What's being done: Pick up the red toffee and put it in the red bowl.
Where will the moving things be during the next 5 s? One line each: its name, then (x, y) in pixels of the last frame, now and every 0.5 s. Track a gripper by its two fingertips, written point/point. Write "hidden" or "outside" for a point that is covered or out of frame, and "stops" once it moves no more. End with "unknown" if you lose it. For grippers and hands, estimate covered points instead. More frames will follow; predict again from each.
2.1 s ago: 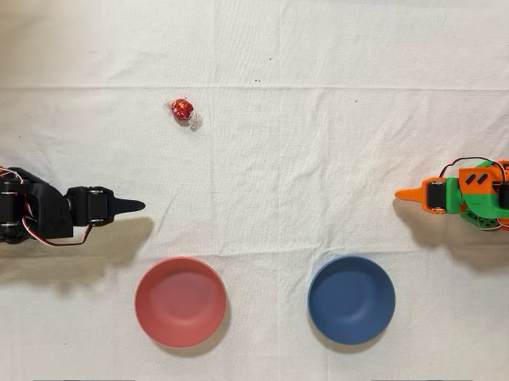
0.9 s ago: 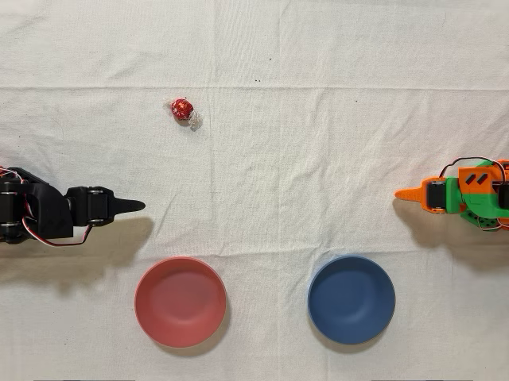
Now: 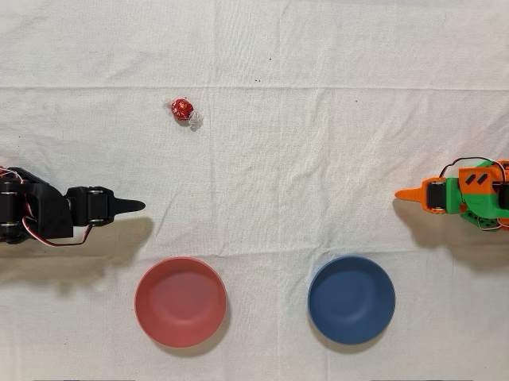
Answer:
gripper: (141, 205)/(141, 205) (141, 205)/(141, 205) (144, 206)/(144, 206) (144, 175)/(144, 175) (137, 142)/(137, 142) (142, 135)/(142, 135) (156, 127)/(156, 127) (164, 117)/(172, 97) (164, 117)/(175, 83) (173, 117)/(184, 83) (183, 120)/(196, 87)

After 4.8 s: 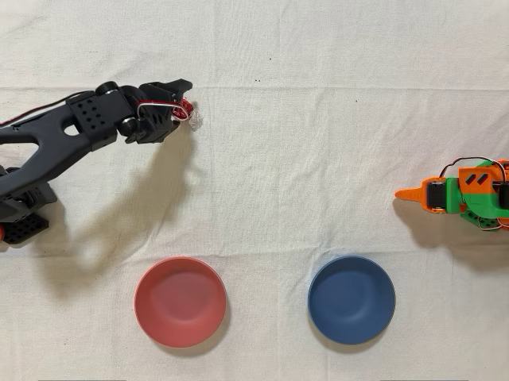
red wrapped toffee: (183, 111) (183, 111) (183, 111) (183, 111) (183, 111) (183, 113) (184, 115) (185, 117) (187, 125) (192, 140) (203, 180)
gripper: (179, 120)/(192, 87) (185, 124)/(198, 92) (179, 128)/(193, 98) (179, 126)/(192, 96) (177, 122)/(189, 93) (178, 123)/(189, 95) (179, 122)/(185, 107) (184, 127)/(190, 112) (184, 131)/(191, 116) (190, 144)/(196, 128) (205, 184)/(213, 168)

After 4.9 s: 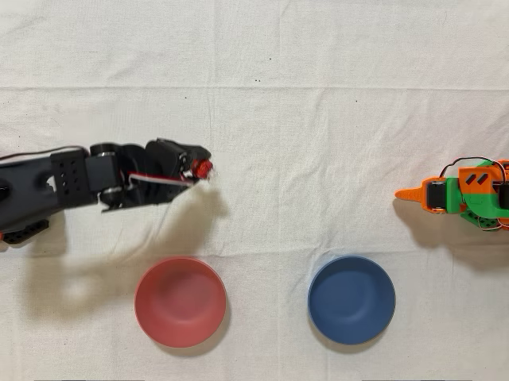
red wrapped toffee: (202, 168) (207, 226) (202, 270) (189, 304) (185, 312) (194, 292) (200, 281) stops
gripper: (201, 174)/(209, 158) (209, 227)/(219, 212) (204, 296)/(217, 283) (189, 327)/(204, 318) (177, 319)/(192, 312) (174, 325)/(211, 314) (176, 337)/(211, 326) (178, 300)/(184, 296) (180, 255)/(180, 255) (170, 214)/(170, 214) (155, 202)/(155, 202)

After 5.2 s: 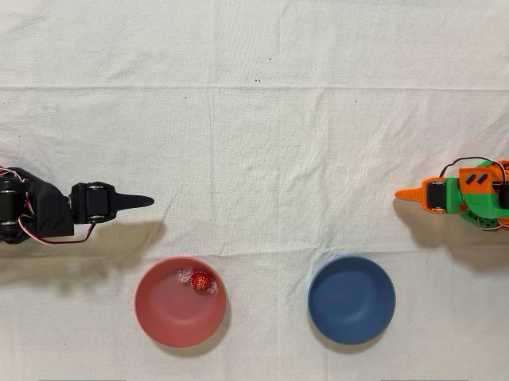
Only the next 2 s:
gripper: (153, 202)/(153, 202) (141, 202)/(141, 202) stops

